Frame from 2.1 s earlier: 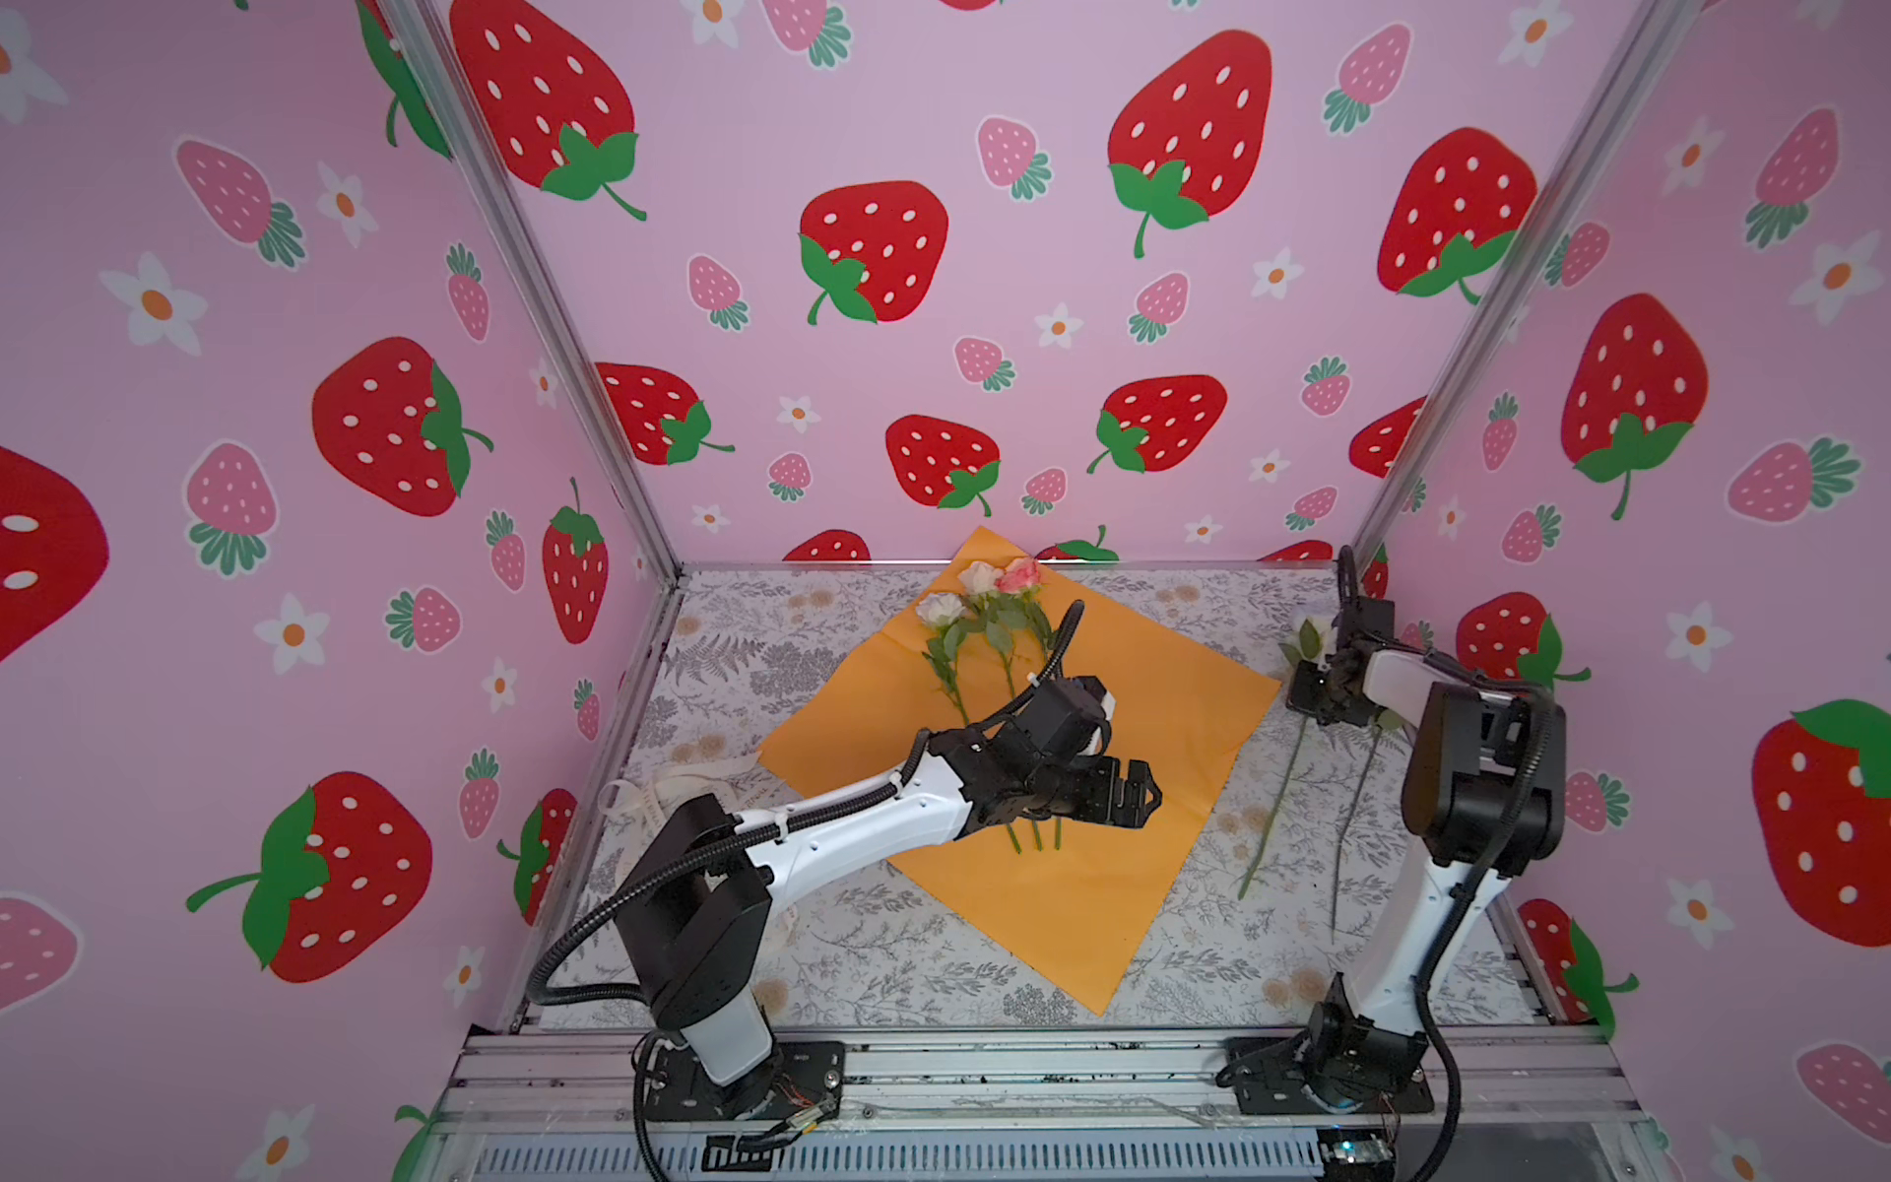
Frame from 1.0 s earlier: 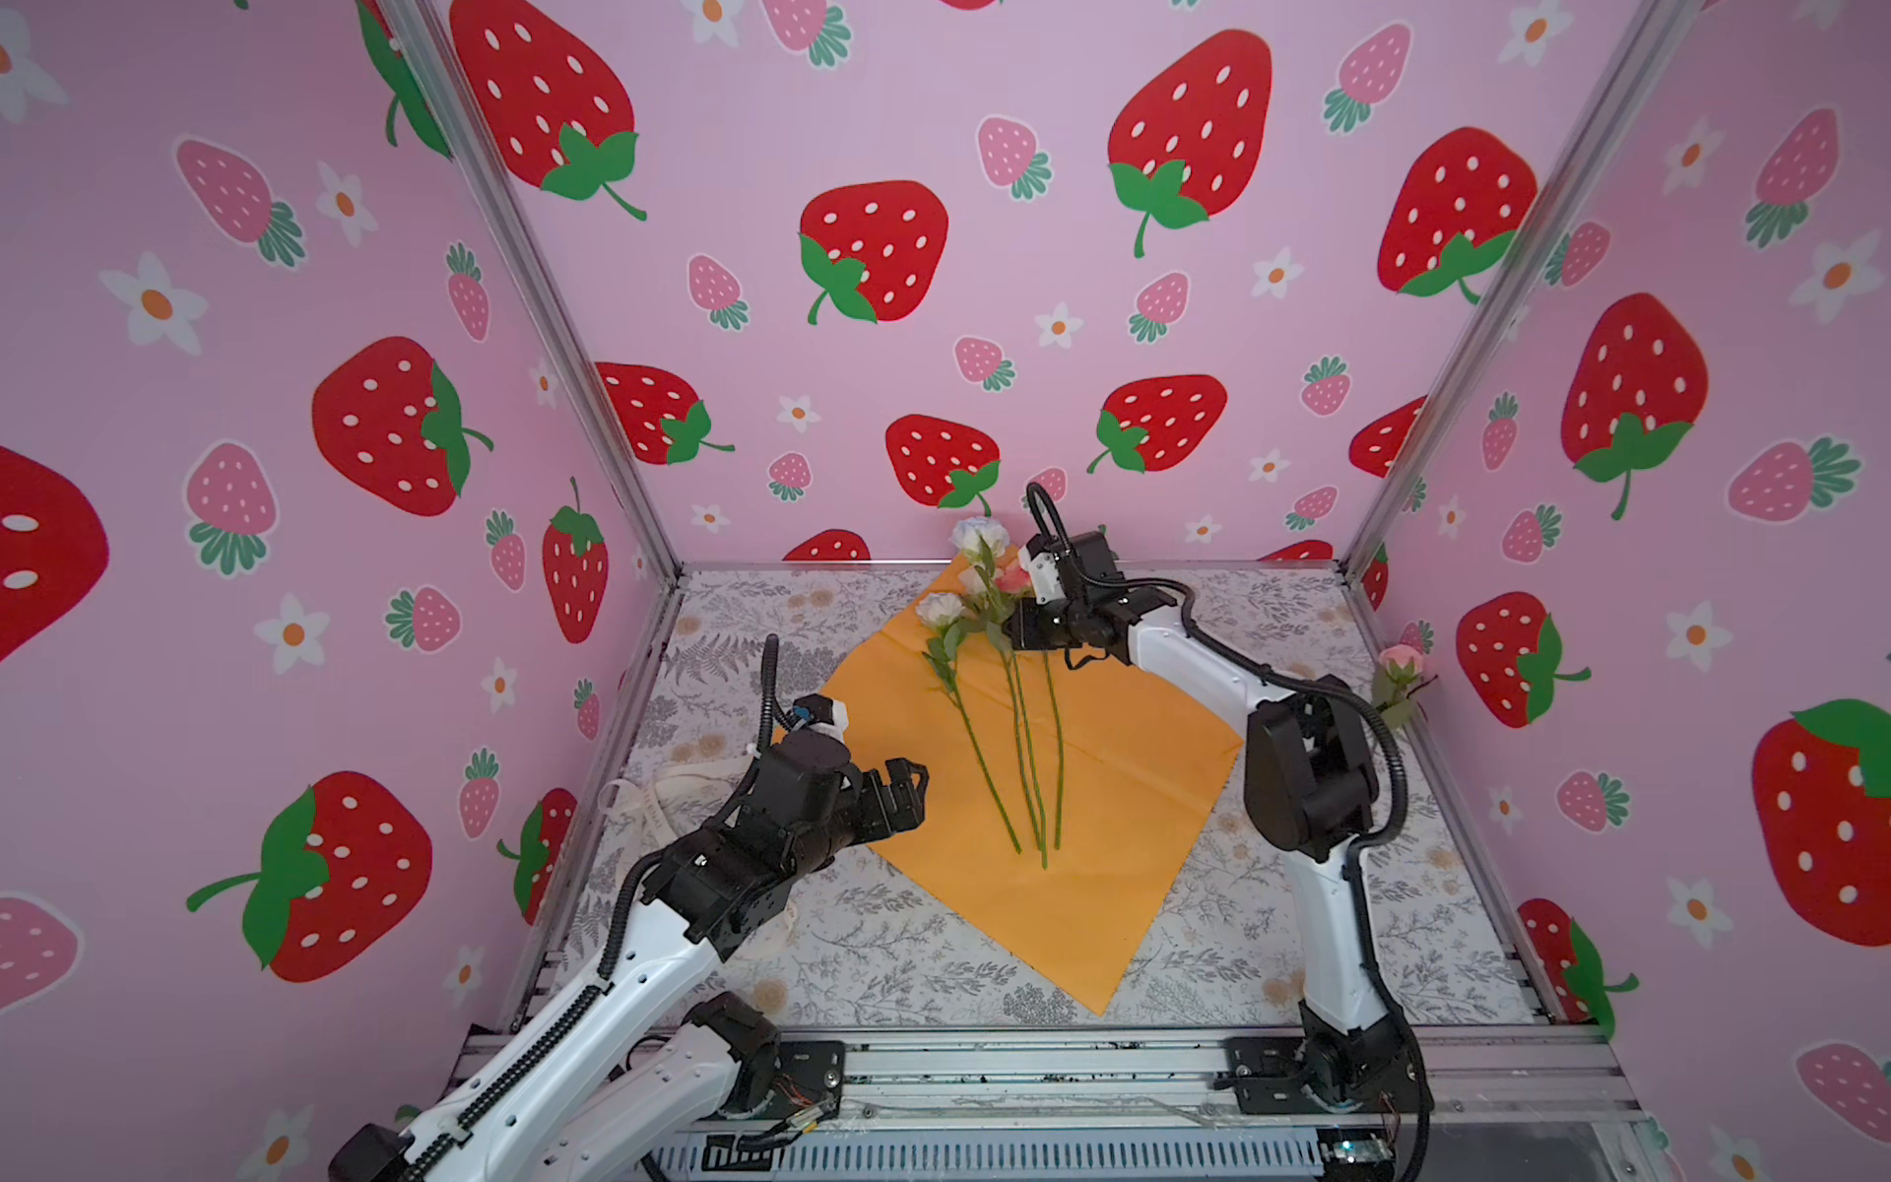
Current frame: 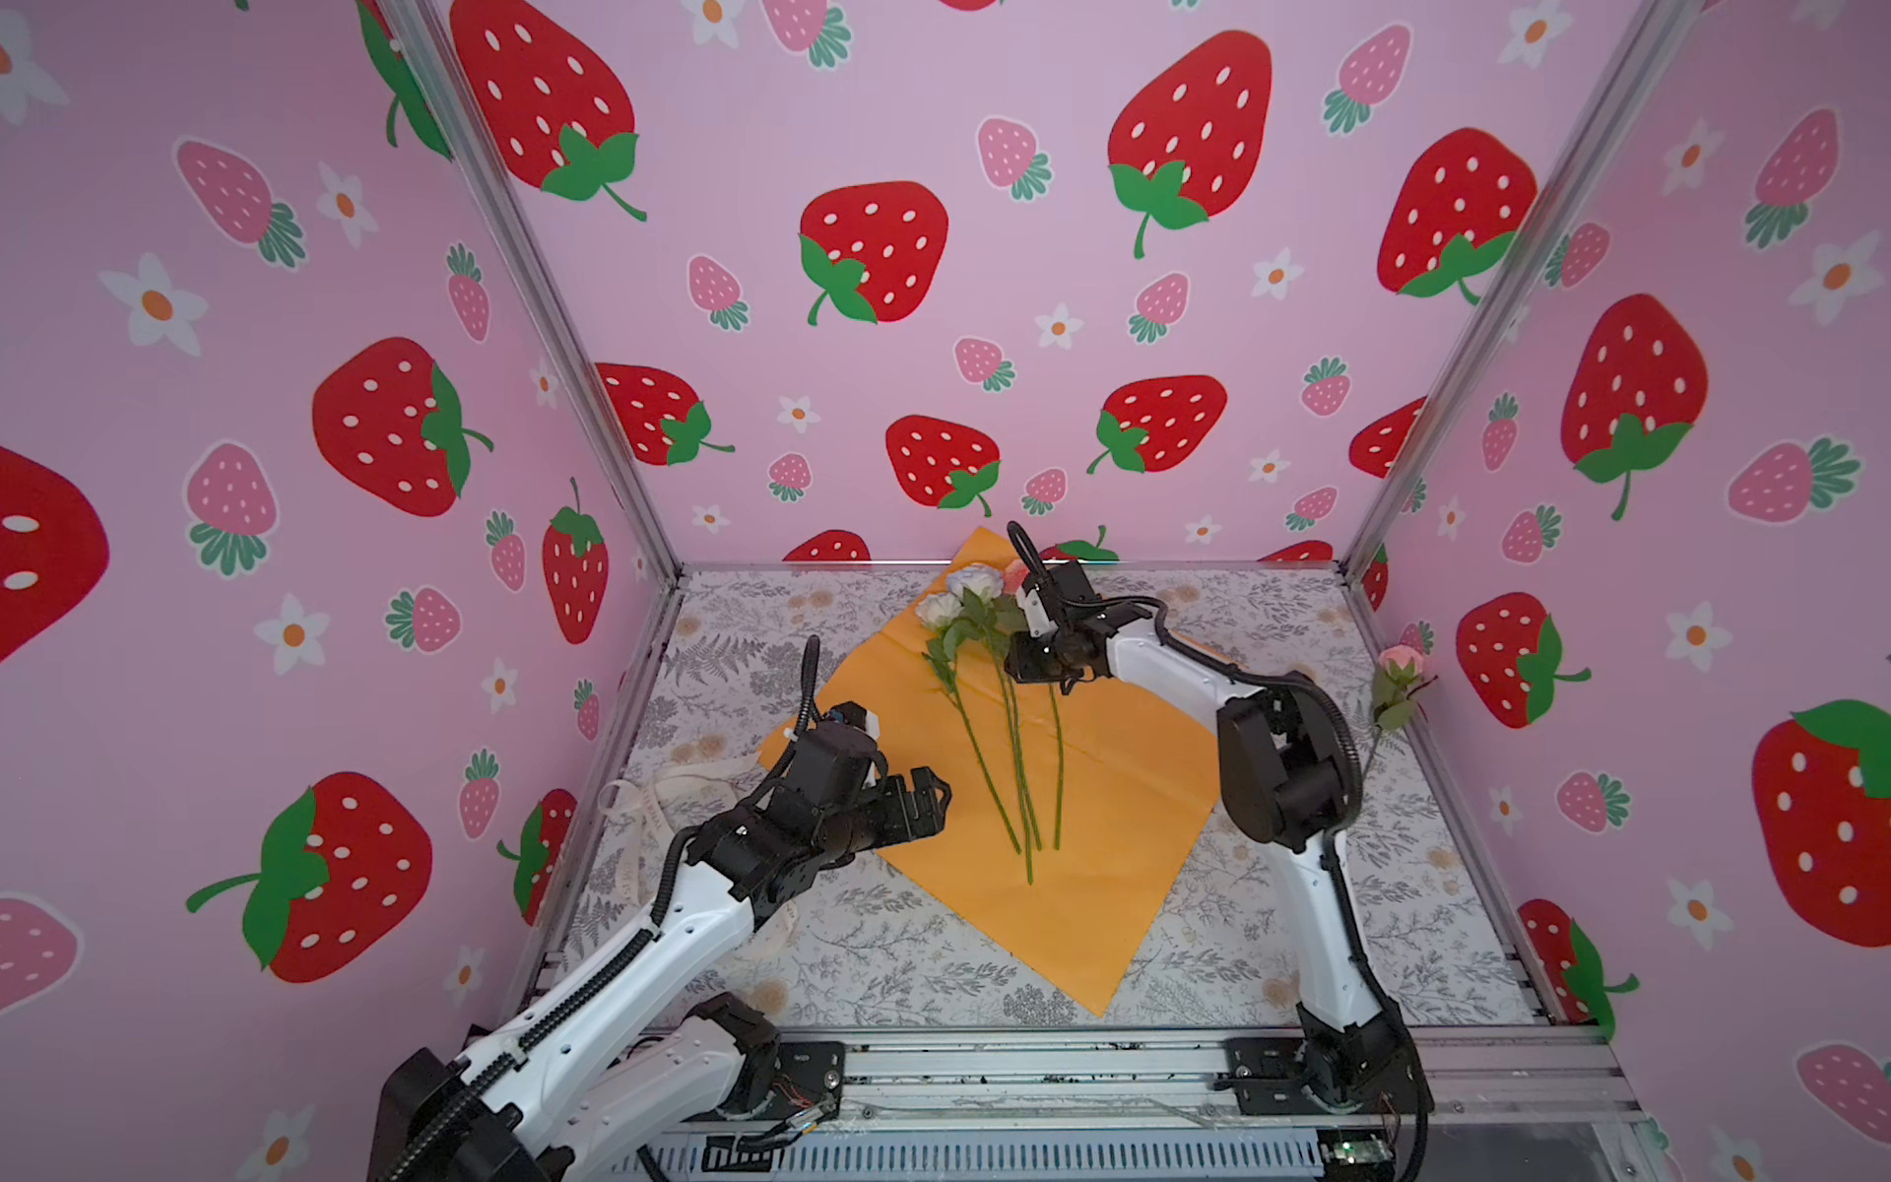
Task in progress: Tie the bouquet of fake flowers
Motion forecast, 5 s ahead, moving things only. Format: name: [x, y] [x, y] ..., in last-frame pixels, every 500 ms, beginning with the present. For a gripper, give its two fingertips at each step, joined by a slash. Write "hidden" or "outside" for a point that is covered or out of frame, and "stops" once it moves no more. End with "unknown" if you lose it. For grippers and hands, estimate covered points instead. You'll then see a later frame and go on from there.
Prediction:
dark-stemmed pink flower: [1371, 756] [1371, 756] [1371, 756] [1371, 756] [1367, 756] [1344, 769] [1308, 791] [1302, 757] [1256, 710] [1075, 659] [1055, 671]
robot's left gripper: [880, 806]/[946, 790] [933, 811]/[994, 798] [1058, 805]/[1120, 806] [1102, 822]/[1166, 827] [1115, 824]/[1180, 830] [1106, 827]/[1171, 833] [1093, 835]/[1156, 843] [1079, 822]/[1140, 827] [1041, 808]/[1102, 809] [880, 791]/[940, 769] [857, 823]/[916, 794]
robot's right gripper: [1003, 664]/[1020, 665] [1186, 667]/[1205, 674] [1336, 752]/[1360, 768] [1359, 764]/[1384, 780] [1366, 753]/[1374, 758] [1316, 775]/[1316, 775] [1301, 763]/[1319, 770] [1309, 733]/[1312, 734] [1276, 659]/[1278, 659] [1043, 616]/[1045, 616] [1016, 644]/[1022, 645]

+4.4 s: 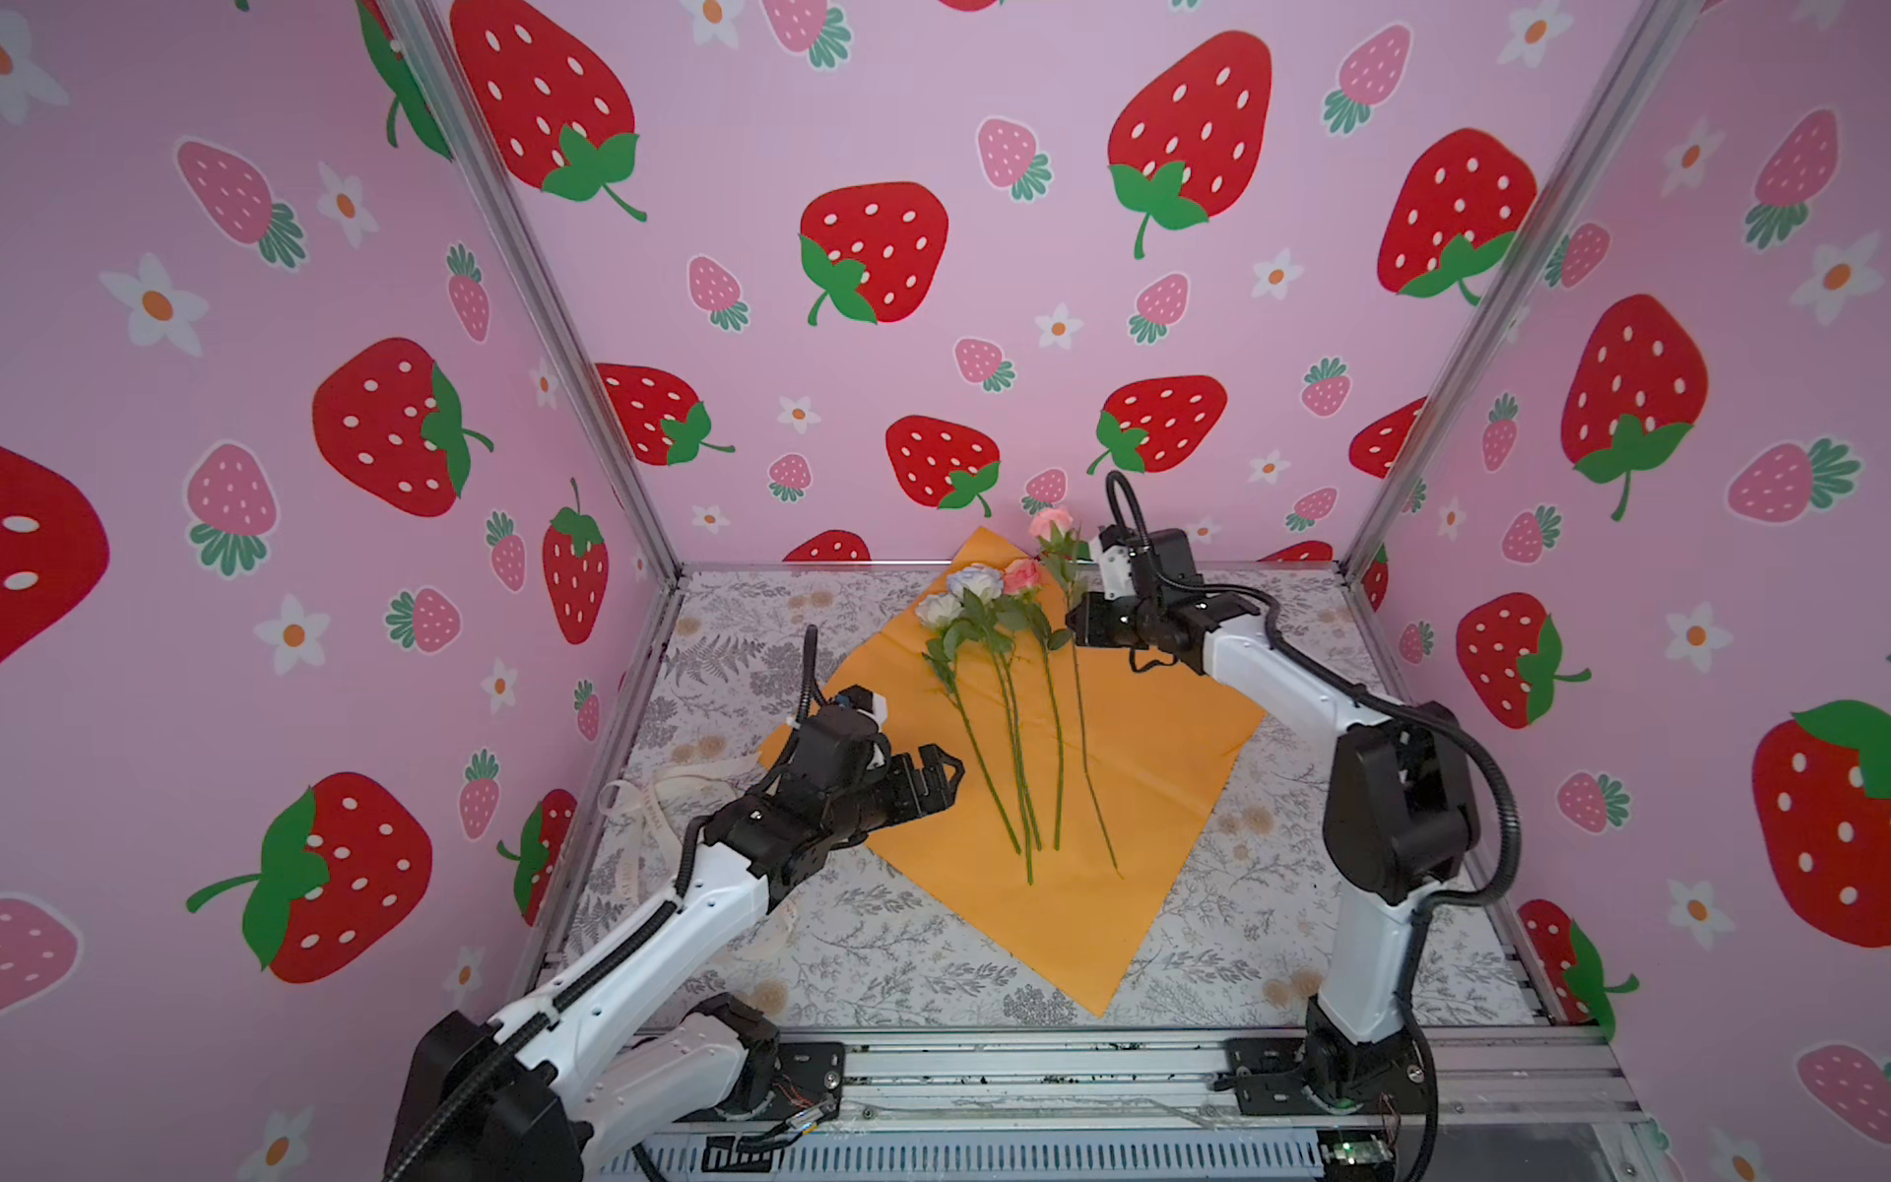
dark-stemmed pink flower: [1078, 656] [1059, 668] [1040, 681] stops
robot's left gripper: [905, 786]/[965, 767] [856, 821]/[915, 792] [870, 830]/[928, 802] [870, 847]/[926, 819] [900, 912]/[954, 882] [910, 931]/[971, 905] [923, 898]/[984, 875] [953, 893]/[996, 880] [986, 897]/[1022, 890] [1004, 868]/[1039, 862] [991, 869]/[1018, 859]
robot's right gripper: [1077, 617]/[1079, 617] [1015, 639]/[1020, 640] [1029, 652]/[1044, 654] [1128, 736]/[1149, 741] [1150, 901]/[1167, 910] [1123, 955]/[1146, 968] [1092, 908]/[1113, 922] [1064, 853]/[1084, 867] [1041, 815]/[1062, 830] [1046, 797]/[1067, 815] [1064, 776]/[1088, 790]

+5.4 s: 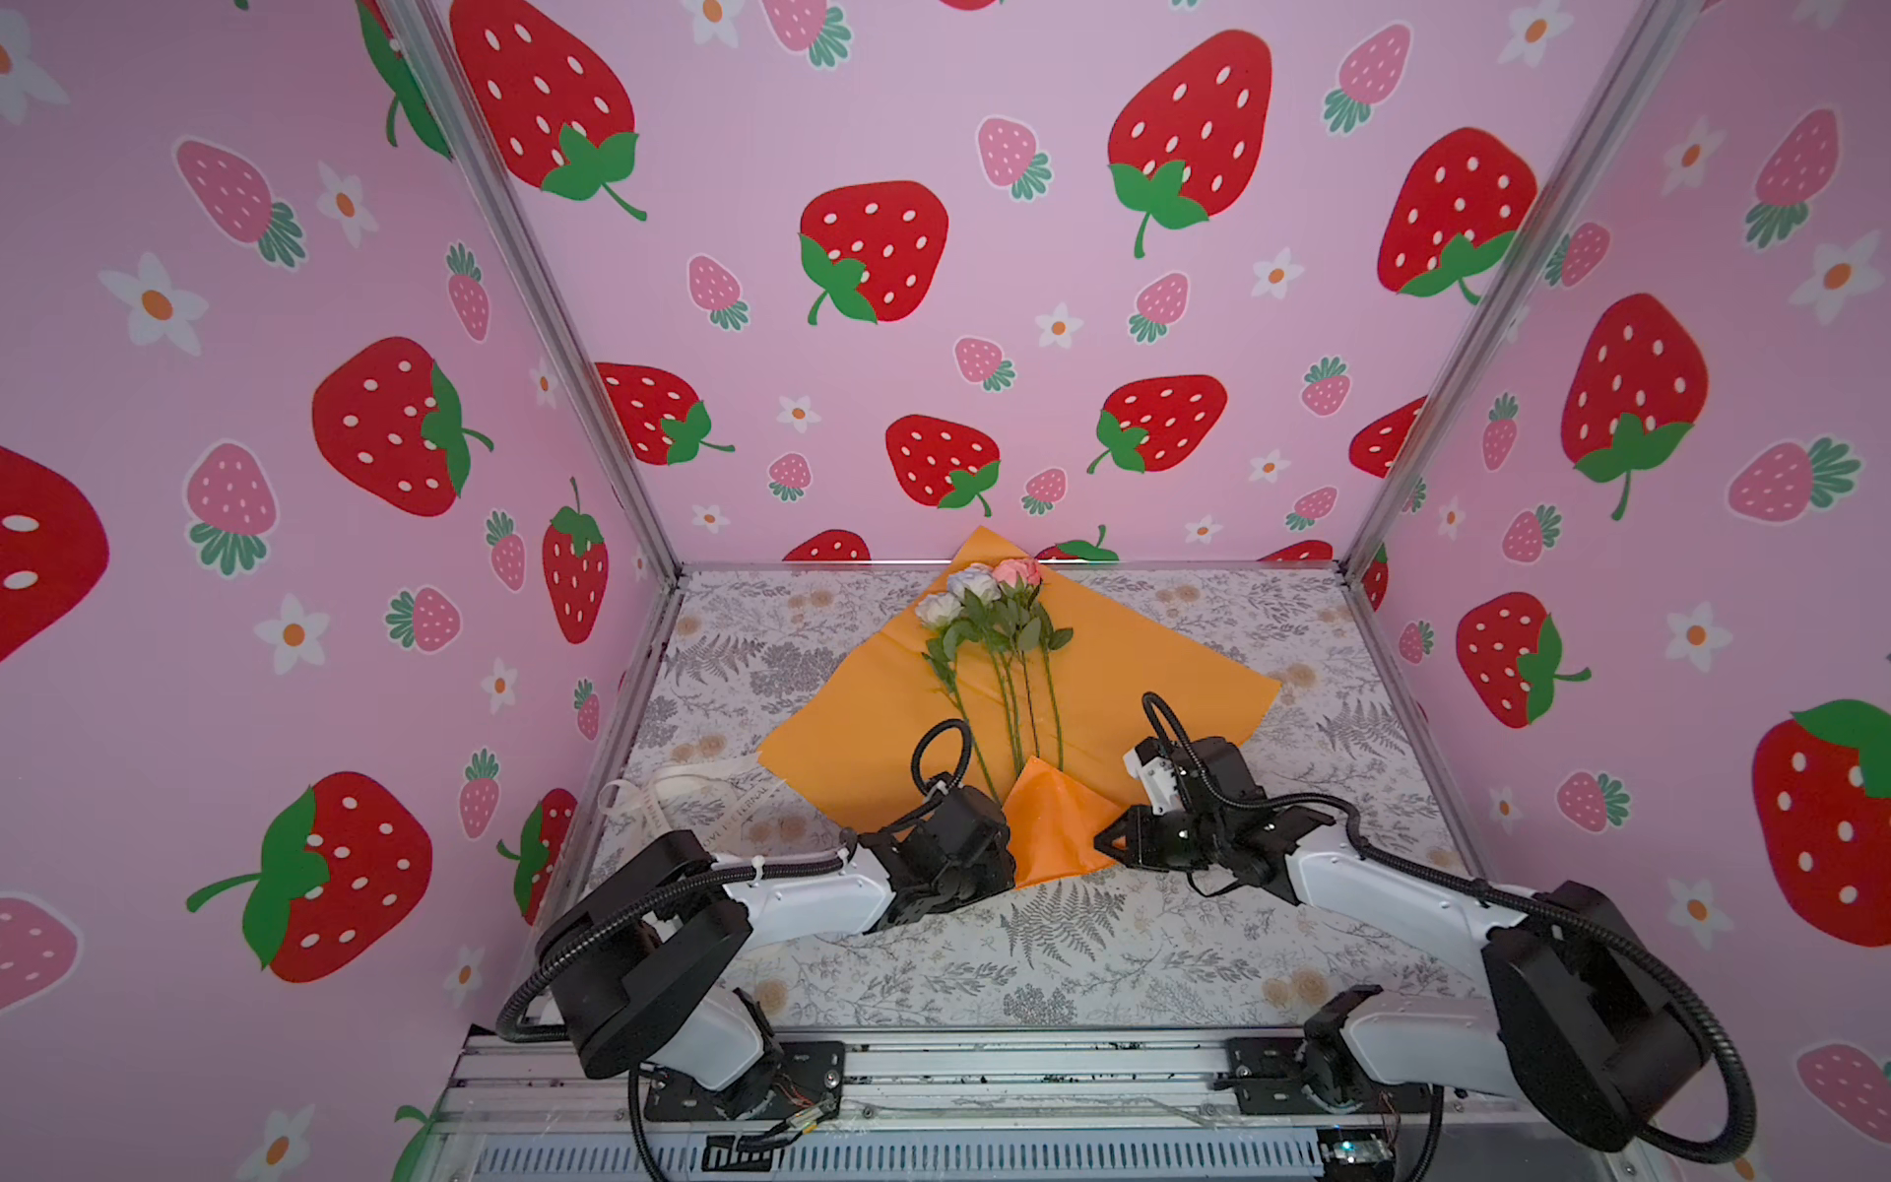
robot's left gripper: [987, 872]/[1014, 862] [987, 871]/[1012, 861] [986, 870]/[1010, 860] [985, 871]/[1009, 861] [979, 872]/[1006, 864] [995, 878]/[1021, 873] [964, 885]/[987, 878] [934, 891]/[956, 882] [904, 882]/[937, 866] [880, 872]/[913, 848] [872, 882]/[913, 844]
robot's right gripper: [1096, 841]/[1101, 843] [1122, 857]/[1126, 858] [1171, 854]/[1179, 857] [1114, 823]/[1123, 824] [1060, 861]/[1066, 862] [1061, 861]/[1067, 862] [1063, 859]/[1070, 860] [1065, 856]/[1073, 857] [1047, 837]/[1057, 838] [1017, 868]/[1025, 868] [1015, 865]/[1024, 865]

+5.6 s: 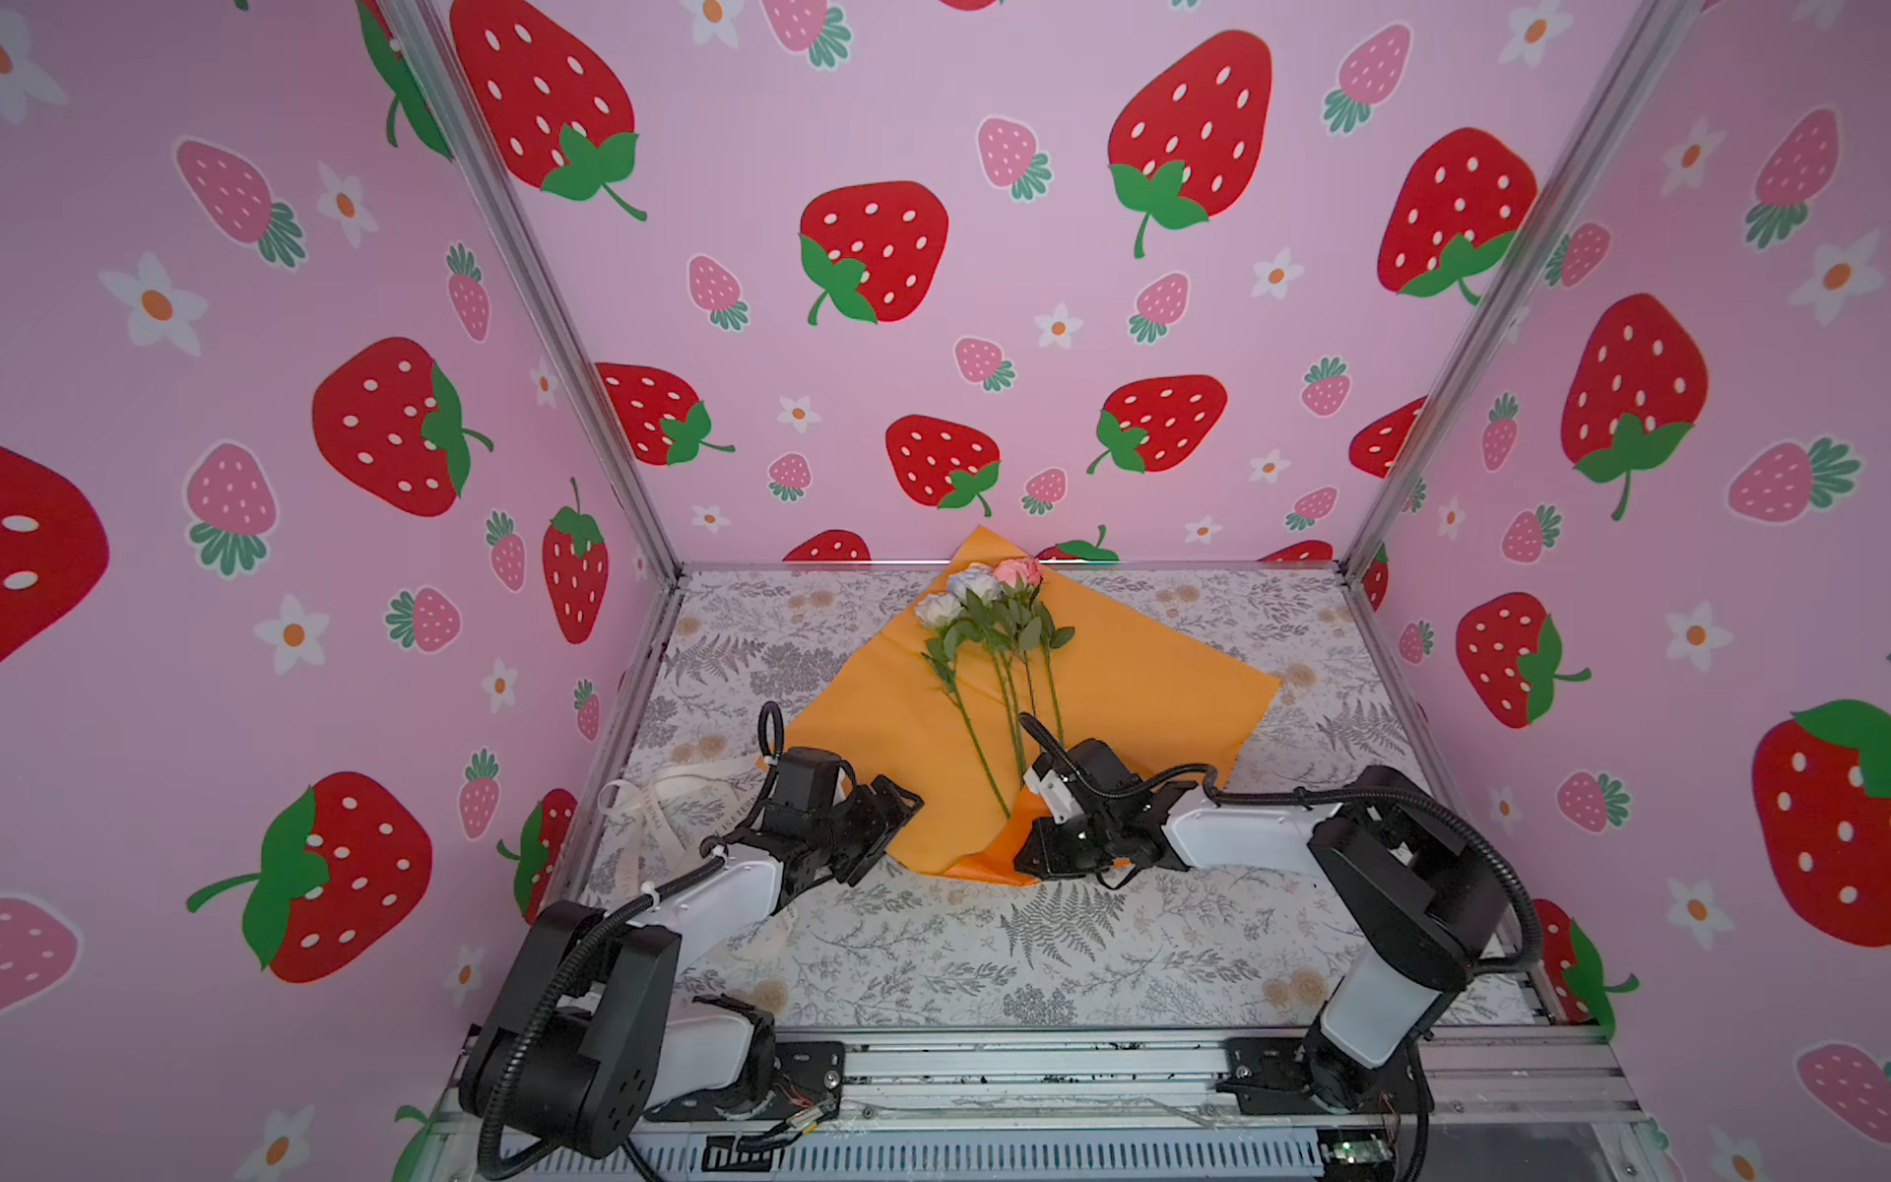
orange wrapping paper: [1022, 727] [1026, 721] [1039, 714] [1060, 710] [1073, 709] [1079, 710] stops
robot's left gripper: [884, 844]/[917, 803] [883, 803]/[899, 774] [909, 761]/[912, 757] [960, 730]/[962, 729] [995, 732]/[997, 732] [1013, 723]/[1015, 722] [1040, 732]/[1042, 731] [1045, 733]/[1048, 733] [1051, 729]/[1054, 728] [1037, 734]/[1067, 724] [971, 757]/[994, 743]
robot's right gripper: [1017, 863]/[1025, 864] [1018, 863]/[1025, 863] [1018, 861]/[1026, 862] [1019, 860]/[1027, 861] [1022, 855]/[1031, 856] [1048, 861]/[1055, 863] [1058, 849]/[1069, 852] [1055, 803]/[1074, 809] [1029, 780]/[1046, 786] [1053, 785]/[1053, 785] [1074, 805]/[1074, 805]

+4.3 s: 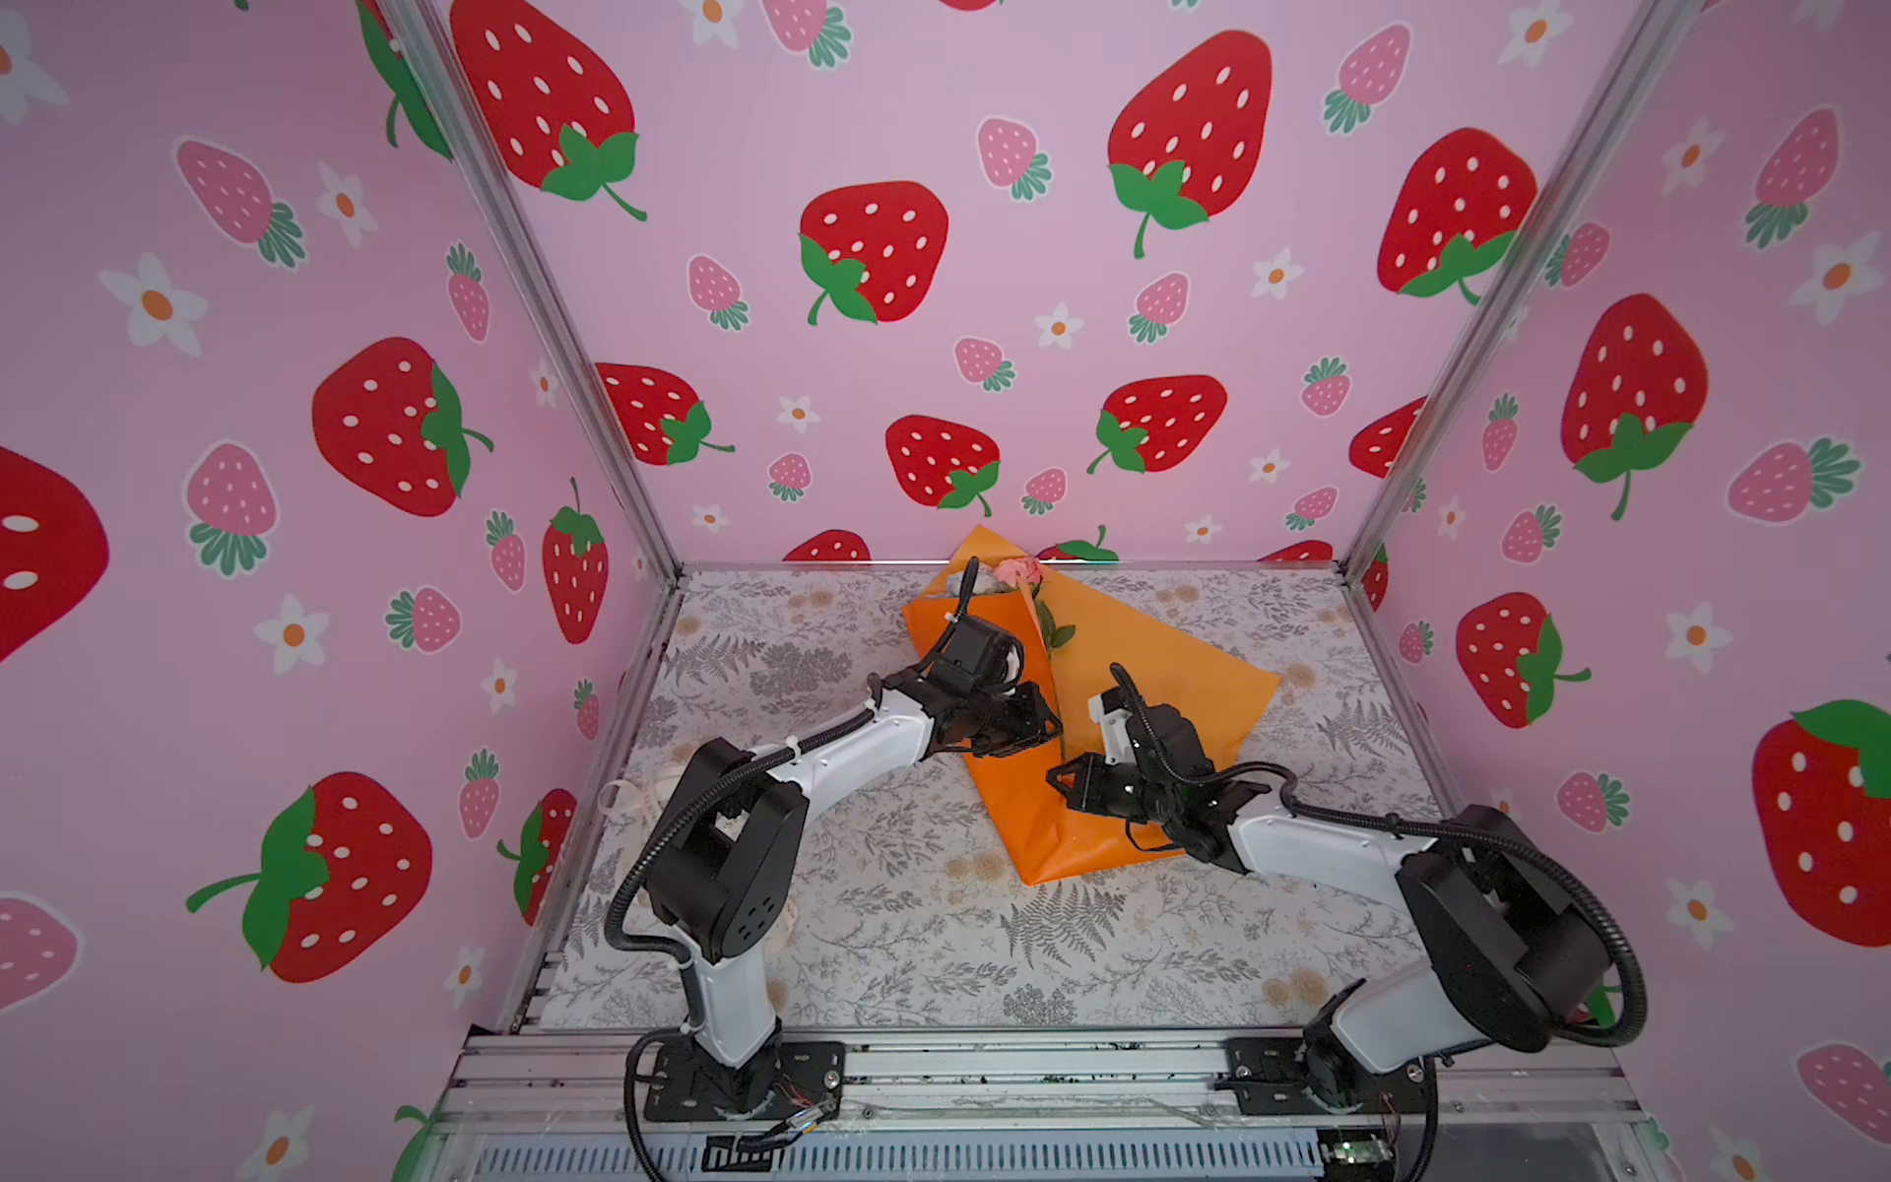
robot's left gripper: [1047, 733]/[1062, 728] [993, 733]/[1022, 722] [999, 765]/[1014, 754] [1004, 769]/[1019, 758] [982, 734]/[995, 721] [946, 690]/[956, 676] [969, 648]/[970, 648] [955, 647]/[955, 647] [936, 635]/[939, 630] [1011, 730]/[1015, 727] [1050, 861]/[1054, 859]
robot's right gripper: [1048, 776]/[1049, 777] [1071, 805]/[1071, 805] [1080, 813]/[1080, 814] [1090, 821]/[1090, 821] stops

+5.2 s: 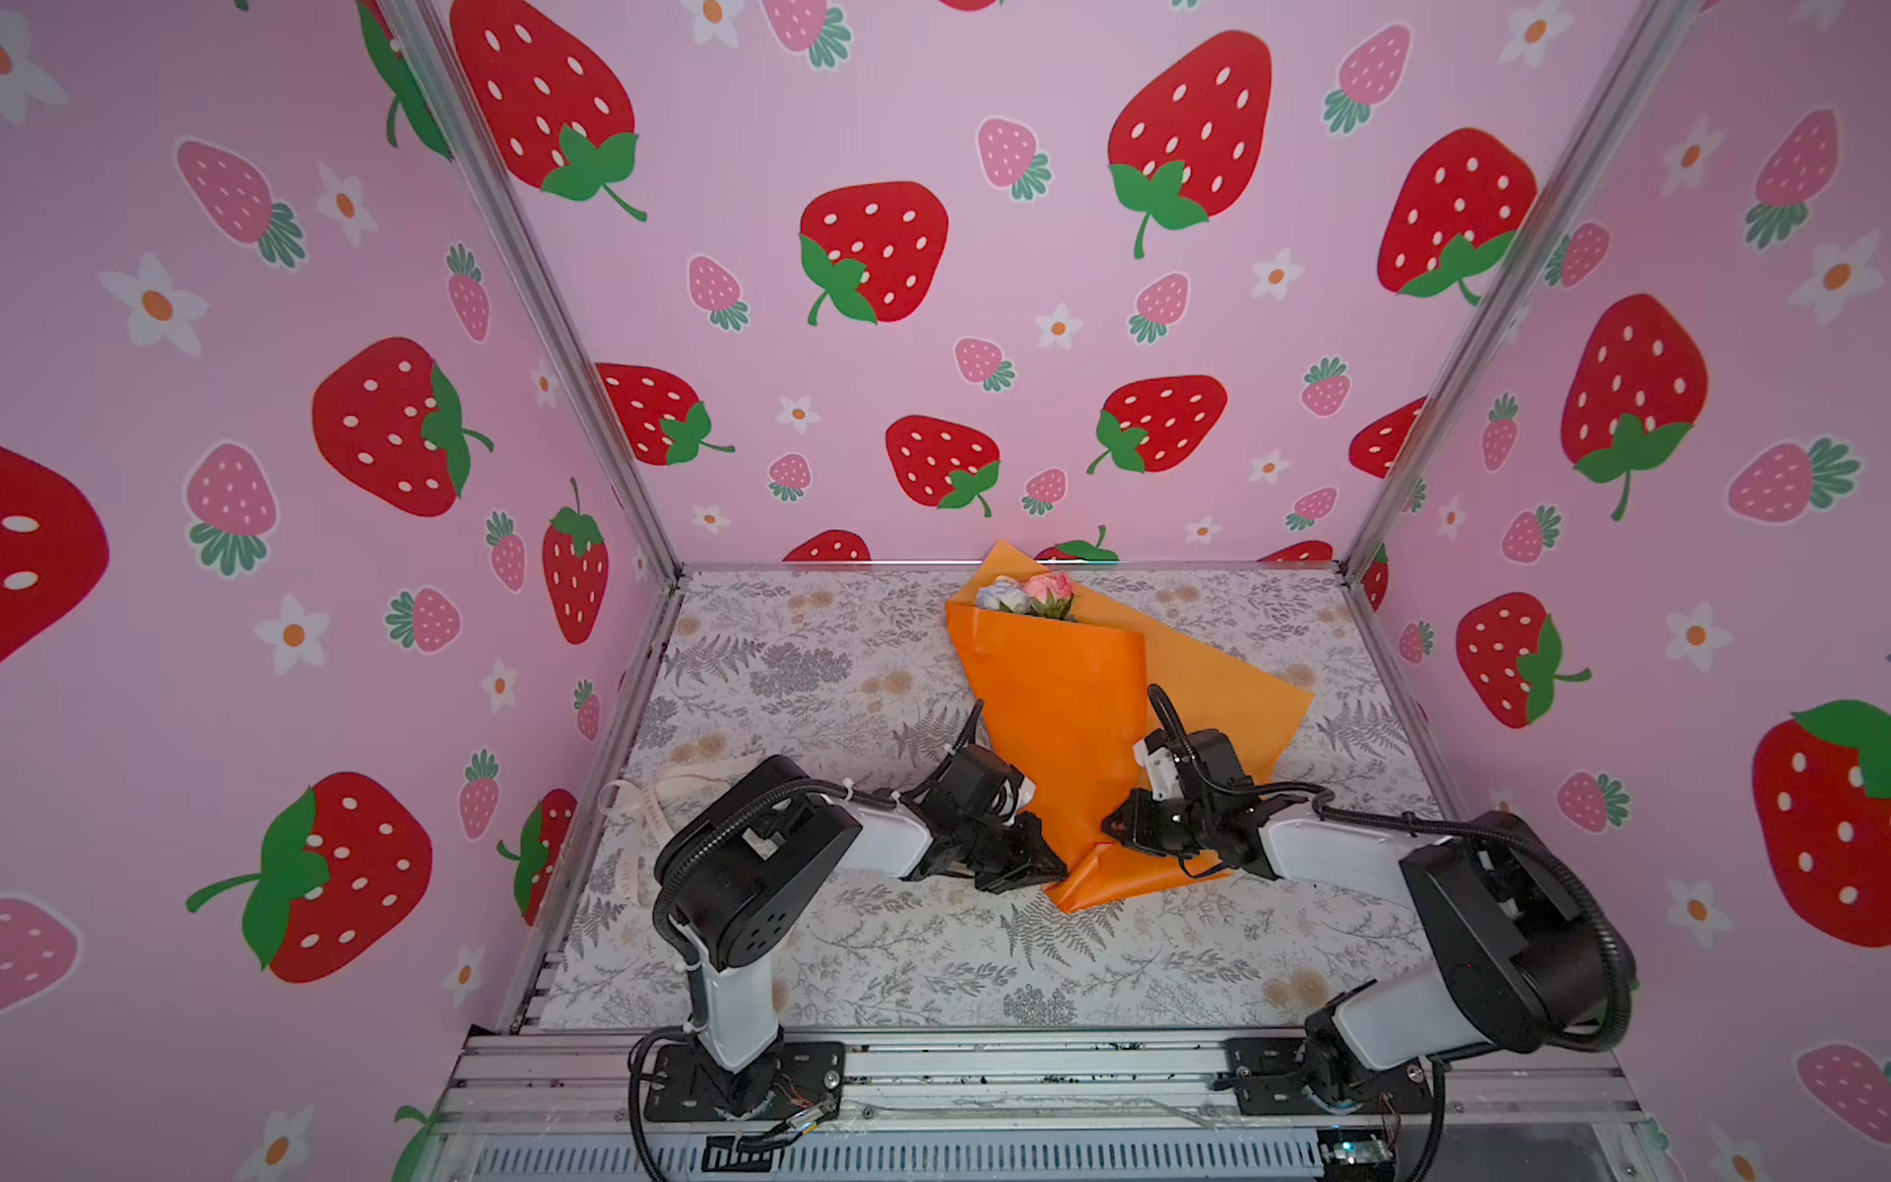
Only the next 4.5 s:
robot's left gripper: [1061, 872]/[1065, 870] [1062, 872]/[1067, 870] [1064, 874]/[1070, 871] [1068, 868]/[1076, 865] [1066, 884]/[1073, 881] [1074, 894]/[1081, 891] [1105, 857]/[1114, 854] [1126, 873]/[1136, 871] stops
robot's right gripper: [1103, 825]/[1106, 826] [1091, 812]/[1100, 815] [1068, 845]/[1073, 846] [1086, 887]/[1091, 888] [1090, 883]/[1095, 885] [1099, 871]/[1105, 873] [1142, 825]/[1154, 832] [1224, 830]/[1244, 849] [1244, 805]/[1262, 828] [1240, 766]/[1249, 780]

